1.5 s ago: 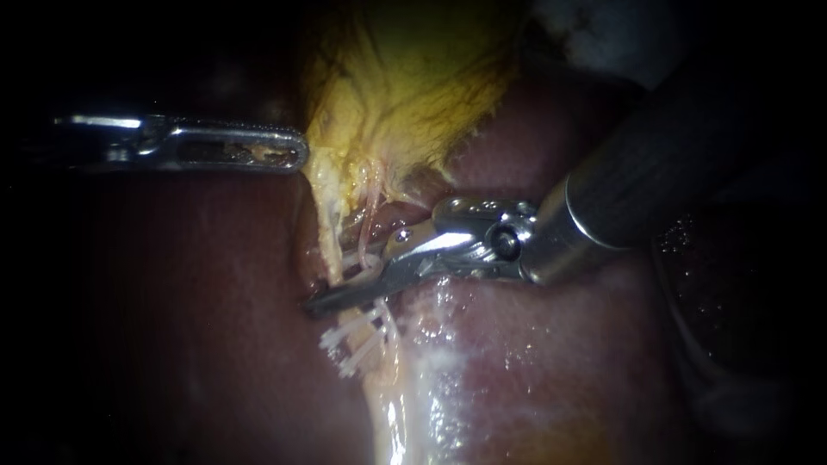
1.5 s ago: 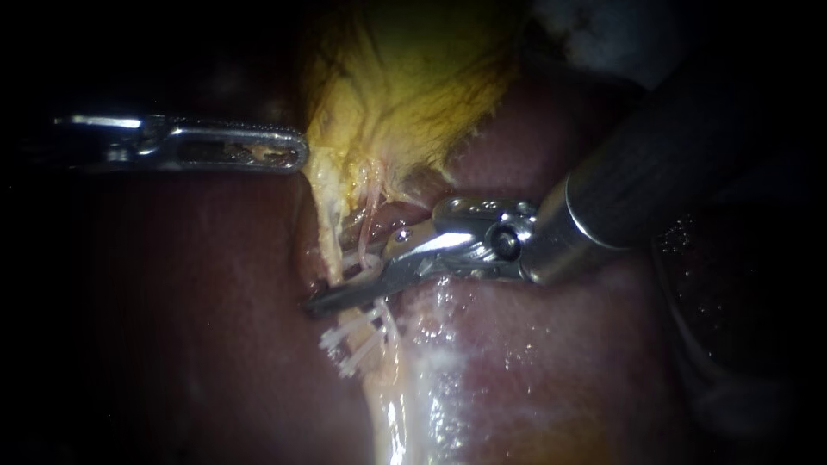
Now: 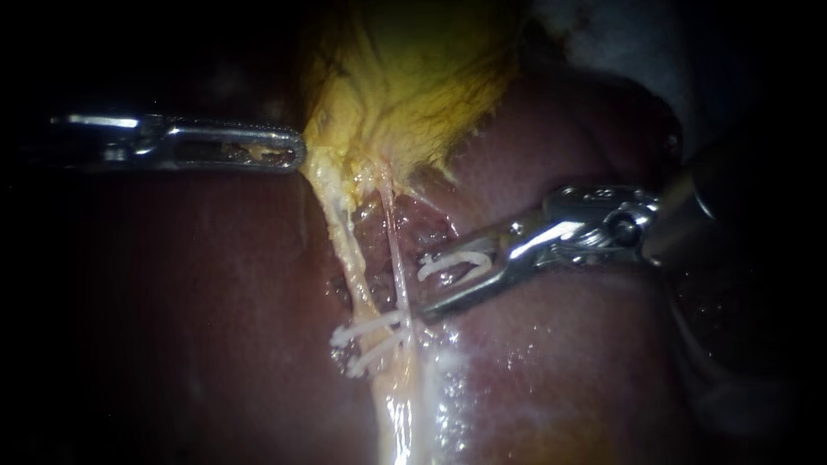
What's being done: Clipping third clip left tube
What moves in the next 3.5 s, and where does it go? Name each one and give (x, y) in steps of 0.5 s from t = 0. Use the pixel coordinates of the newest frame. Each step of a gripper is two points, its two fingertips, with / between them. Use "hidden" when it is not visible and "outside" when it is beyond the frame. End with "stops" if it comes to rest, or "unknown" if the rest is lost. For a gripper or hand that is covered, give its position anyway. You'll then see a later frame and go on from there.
white surgical clip: (454, 279) (439, 286) (424, 294) (402, 291) (359, 292) (336, 260) (328, 265) (327, 274)
pale yellow tube: (358, 287) (358, 287) (358, 287) (358, 287) (353, 287) (340, 270) (340, 273) (340, 279)
right gripper: (420, 262)/(416, 318) (401, 268)/(405, 326) (382, 276)/(394, 335) (364, 276)/(370, 329) (318, 282)/(324, 328) (292, 253)/(298, 292) (279, 270)/(283, 284) (275, 280)/(280, 294)

